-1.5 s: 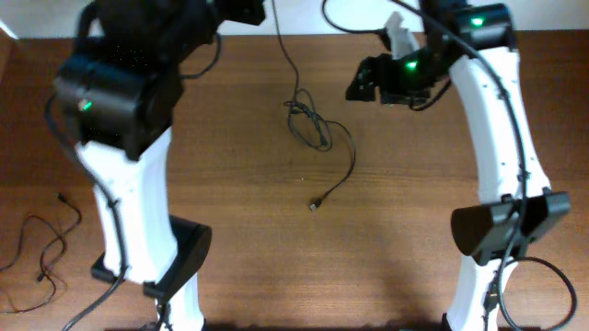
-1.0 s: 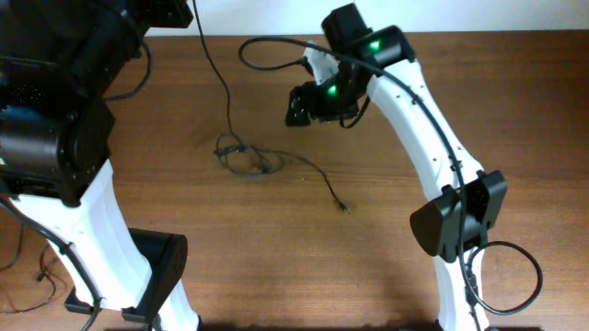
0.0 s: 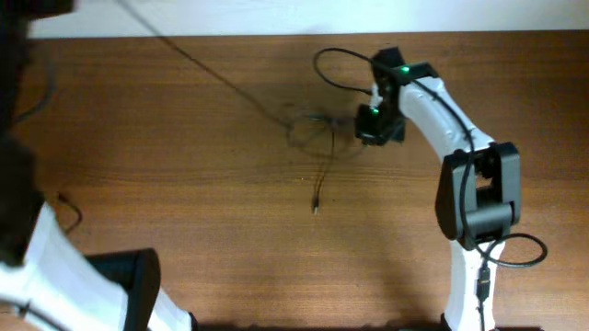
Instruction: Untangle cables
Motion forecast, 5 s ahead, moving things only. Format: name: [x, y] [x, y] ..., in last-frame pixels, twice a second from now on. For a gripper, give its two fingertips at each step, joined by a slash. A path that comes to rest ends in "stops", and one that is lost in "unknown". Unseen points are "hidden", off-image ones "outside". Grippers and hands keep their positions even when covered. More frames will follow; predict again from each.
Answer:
thick black cable: [235, 85] [223, 105] [212, 126] [208, 145] [235, 160] [238, 165] [239, 165] [239, 165] [239, 165] [237, 166] [262, 120]
thin black USB cable: [328, 147] [363, 158] [399, 168] [421, 176] [385, 171] [388, 177] [388, 178] [388, 179] [385, 182] [381, 184] [359, 133]
robot's left gripper: outside outside [41, 78]/[41, 78] outside [99, 90]/[128, 81] [154, 99]/[192, 104] [294, 163]/[311, 169] [318, 193]/[328, 196] [322, 194]/[322, 194] [316, 203]/[321, 204] [315, 108]/[315, 108]
robot's right gripper: [365, 141]/[365, 141] [448, 152]/[448, 152] [540, 114]/[540, 114] outside [454, 121]/[464, 124] [428, 120]/[459, 126] [424, 119]/[462, 126] [423, 120]/[463, 128] [423, 119]/[463, 127] [422, 119]/[463, 127] [398, 100]/[432, 111]

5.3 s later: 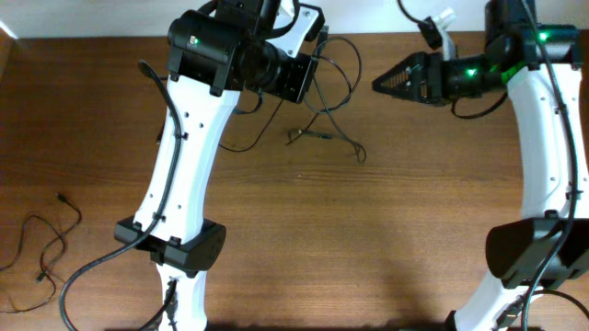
thick black cable: [272, 118] [310, 114] [221, 152] [240, 130] [255, 112] [253, 116] [258, 110] [243, 103] [191, 100] [161, 120] [236, 195]
thin black USB cable: [336, 101] [346, 101] [289, 129] [292, 145] [294, 158] [292, 160] [311, 134] [401, 129] [447, 142] [387, 158] [361, 170]
robot's left gripper: [309, 82]/[309, 82] [318, 98]/[318, 98] [152, 58]/[152, 58] outside outside [208, 25]/[208, 25] [198, 24]/[198, 24] [125, 34]/[125, 34] outside outside [158, 85]/[159, 84]
robot's right gripper: [373, 87]/[390, 93] [380, 58]/[419, 77] [428, 102]/[471, 120] [302, 104]/[337, 104] [269, 114]/[303, 117] [257, 115]/[280, 126] [266, 125]/[266, 125] [510, 39]/[510, 39] outside [504, 89]/[504, 89] [433, 125]/[439, 127]

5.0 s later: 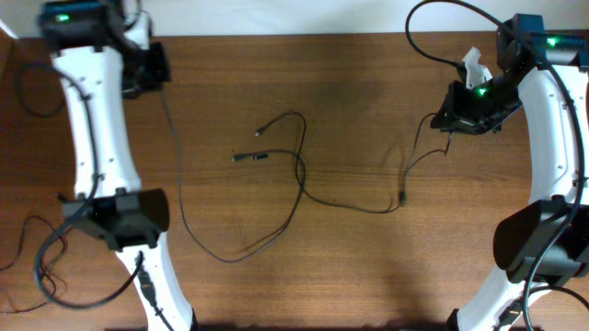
thick black cable: [236, 195] [235, 197] [235, 198] [235, 198] [241, 193] [250, 184] [229, 186] [219, 187] [208, 195] [147, 157] [72, 101]
thin black USB cable: [361, 170] [366, 170] [370, 170] [380, 172] [385, 171] [387, 167] [381, 187] [379, 195] stops
robot's left gripper: [158, 85]/[159, 84] [197, 142]/[235, 137] [296, 153]/[313, 156] [299, 173]/[314, 174] [329, 149]/[329, 149] [319, 127]/[319, 127] [195, 95]/[195, 95] [181, 137]/[205, 135] [197, 145]/[217, 148] [156, 74]/[156, 74] outside/[32, 56]
robot's right gripper: [433, 125]/[439, 127] [418, 119]/[457, 132] [418, 119]/[458, 133] [418, 119]/[458, 133] [418, 117]/[458, 130] [418, 116]/[457, 129] [418, 115]/[457, 128] [418, 114]/[458, 126] [418, 114]/[458, 126] [418, 114]/[458, 126] [418, 120]/[458, 134]

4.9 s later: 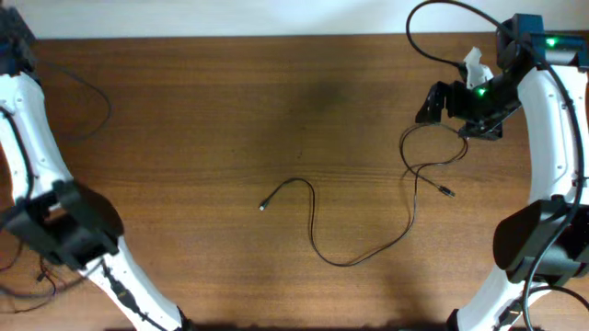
thick black cable: [74, 101] [67, 102] [59, 103] stops
thin black USB cable: [379, 195] [379, 195] [379, 195] [379, 195] [379, 195] [378, 182] [353, 172] [323, 163] [317, 163] [314, 162] [304, 146]
robot's left gripper: outside [47, 108]/[87, 91] [218, 100]/[259, 100] [292, 176]/[324, 185] [310, 200]/[319, 201] [302, 175]/[302, 175] [297, 152]/[297, 152] [297, 153]/[297, 153] [298, 150]/[298, 150] [287, 163]/[287, 163] [299, 116]/[324, 118]
robot's right gripper: [418, 119]/[458, 133] [418, 120]/[458, 133] [466, 123]/[509, 143] [472, 141]/[517, 163] [473, 139]/[517, 160] [443, 137]/[486, 154] [400, 168]/[414, 177] [318, 127]/[318, 127] [277, 105]/[277, 105] [309, 126]/[343, 137] [371, 121]/[407, 138]

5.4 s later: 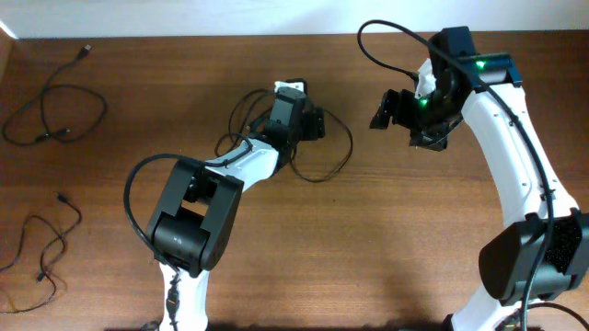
thin black USB cable: [296, 136] [300, 138] [300, 138] [304, 140] [247, 114] [186, 106] [143, 128] [97, 159] [51, 189] [63, 178] [74, 170]
robot's left gripper: [295, 115]/[322, 113] [270, 107]/[306, 91] [290, 114]/[319, 103] [303, 113]/[307, 112] [238, 43]/[238, 43] [75, 46]/[75, 46] outside outside outside outside/[33, 93] [82, 55]/[139, 57]
robot's right gripper: [373, 125]/[410, 141] [376, 129]/[414, 143] [376, 129]/[414, 143] [376, 129]/[414, 142] [376, 130]/[415, 142] [376, 130]/[415, 143] [376, 130]/[415, 143] [376, 129]/[414, 142] [377, 131]/[415, 144] [377, 133]/[415, 146] [411, 114]/[455, 119]

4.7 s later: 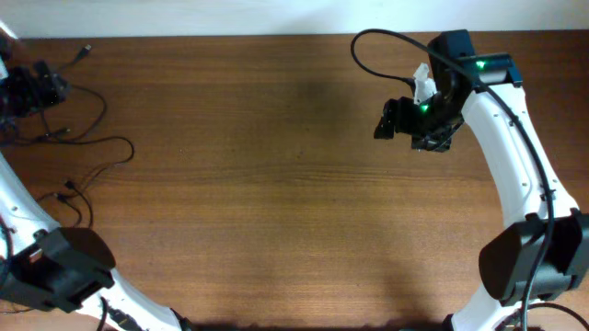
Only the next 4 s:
robot's left gripper: [26, 106]/[71, 85] [101, 53]/[157, 57] [102, 54]/[157, 58] [102, 54]/[157, 58] [102, 54]/[157, 58] [106, 66]/[160, 68] [155, 143]/[210, 162] [166, 195]/[217, 203] [164, 198]/[215, 205]
robot's right gripper: [377, 134]/[412, 144] [428, 130]/[483, 136] [457, 110]/[521, 113] [432, 193]/[483, 190] [424, 201]/[471, 197] stops

